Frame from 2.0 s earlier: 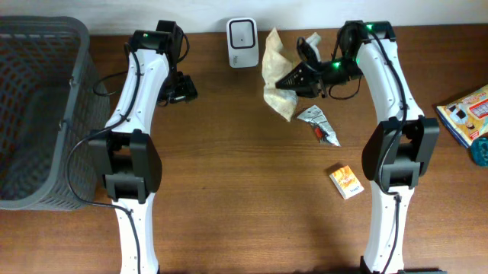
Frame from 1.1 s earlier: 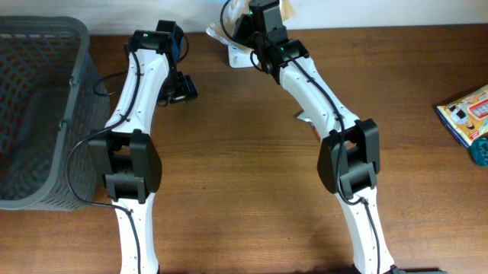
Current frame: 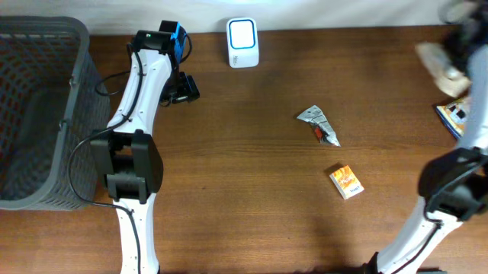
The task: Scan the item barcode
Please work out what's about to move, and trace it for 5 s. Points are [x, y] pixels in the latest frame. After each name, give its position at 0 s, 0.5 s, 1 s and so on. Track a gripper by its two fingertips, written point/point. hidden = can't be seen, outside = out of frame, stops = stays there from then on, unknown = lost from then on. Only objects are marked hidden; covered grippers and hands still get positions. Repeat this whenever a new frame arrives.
beige pouch: [442, 68] [478, 120] [480, 124] stops
red, black and silver snack packet: [320, 126] [320, 126] [320, 126] [320, 126] [320, 126] hidden [319, 127] [255, 133] [268, 147] stops
robot's right gripper: [465, 59]/[467, 61] outside outside [314, 109]/[341, 104] [305, 135]/[318, 130] [326, 141]/[338, 138] [330, 138]/[330, 138] [265, 149]/[265, 149] [304, 151]/[314, 158] [264, 146]/[281, 140] [263, 159]/[274, 154]

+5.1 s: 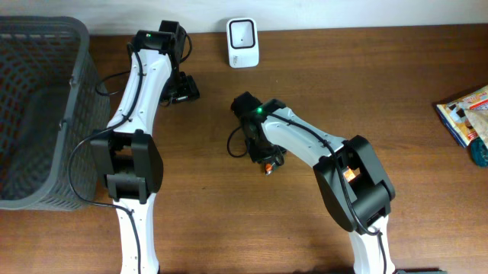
red, black and silver snack packet: [268, 147] [256, 41] [246, 79] [252, 89] [254, 94] [263, 100] [264, 100] [288, 98] [322, 95] stops
robot's right gripper: [265, 157]/[275, 154] [251, 41]/[260, 41] [240, 47]/[248, 49] [246, 83]/[260, 81] [249, 95]/[258, 93] [304, 73]/[316, 75] [256, 100]/[274, 102] [314, 85]/[319, 87] [342, 88]/[362, 87] [321, 101]/[338, 81] [311, 93]/[324, 76]

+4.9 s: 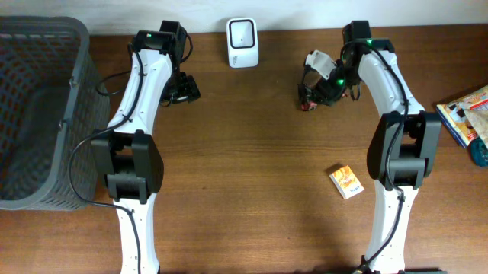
red, black and silver snack packet: [321, 97] [318, 99] [390, 93] [438, 103] stops
small orange and white pack: [347, 182] [347, 182] [347, 182] [347, 182] [347, 182] [347, 182] [347, 182] [347, 182] [341, 179] [326, 171] [311, 163]
robot's right gripper: [312, 98]/[323, 83] [318, 108]/[326, 96] [387, 100]/[400, 102] [433, 115]/[455, 123] [356, 70]/[388, 82] [241, 31]/[261, 36] [201, 39]/[232, 50] [263, 132]/[302, 132] [270, 153]/[308, 150] [327, 179]/[358, 179] [286, 158]/[307, 162]

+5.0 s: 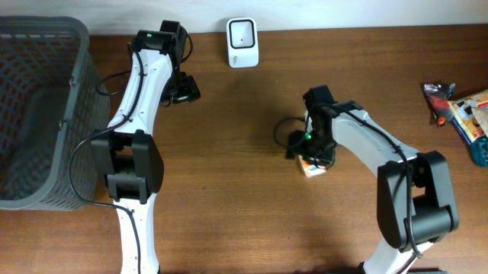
small orange and white pack: [311, 163] [309, 161] [302, 158] [299, 158] [295, 158] hidden [262, 145] [255, 166] [255, 166] [254, 164] [249, 150]
robot's right gripper: [286, 158]/[307, 162] [292, 166]/[312, 161] [299, 160]/[299, 160] [282, 158]/[310, 155] [276, 168]/[302, 161] [289, 169]/[302, 166] [263, 150]/[264, 150] [294, 177]/[305, 180] [259, 162]/[277, 165] [263, 169]/[265, 169] [256, 153]/[256, 153]

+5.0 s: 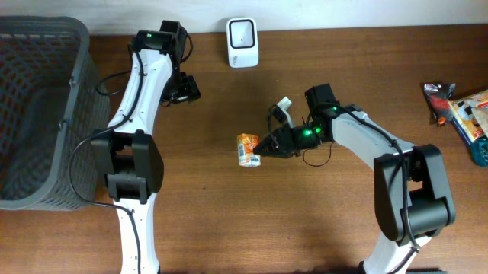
small orange and white pack: [249, 150] [251, 151] hidden hidden hidden [248, 22] [246, 25] hidden hidden hidden [450, 137]
robot's right gripper: [256, 153]/[256, 153] [259, 153]/[260, 153] [282, 22]/[283, 22] [246, 33]/[246, 33] [260, 26]/[260, 26] [259, 24]/[259, 23] [253, 34]/[253, 34] [260, 24]/[260, 24] [438, 59]/[438, 59] [483, 98]/outside outside

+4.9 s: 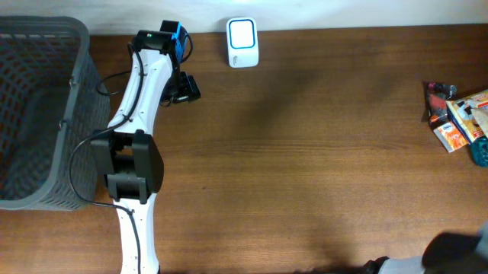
robot's left gripper: [155, 112]/[189, 102] [155, 112]/[189, 102] [155, 112]/[189, 102] [155, 112]/[189, 102] [155, 112]/[189, 102] [155, 112]/[189, 102] [155, 112]/[189, 102] [155, 112]/[189, 102] [155, 112]/[189, 103] [142, 156]/[184, 149] [116, 199]/[158, 188]
robot's right gripper: outside [385, 172]/[420, 199] [367, 187]/[398, 213] [317, 175]/[350, 169] [336, 171]/[371, 167] [338, 167]/[376, 163] [342, 166]/[381, 163] stops

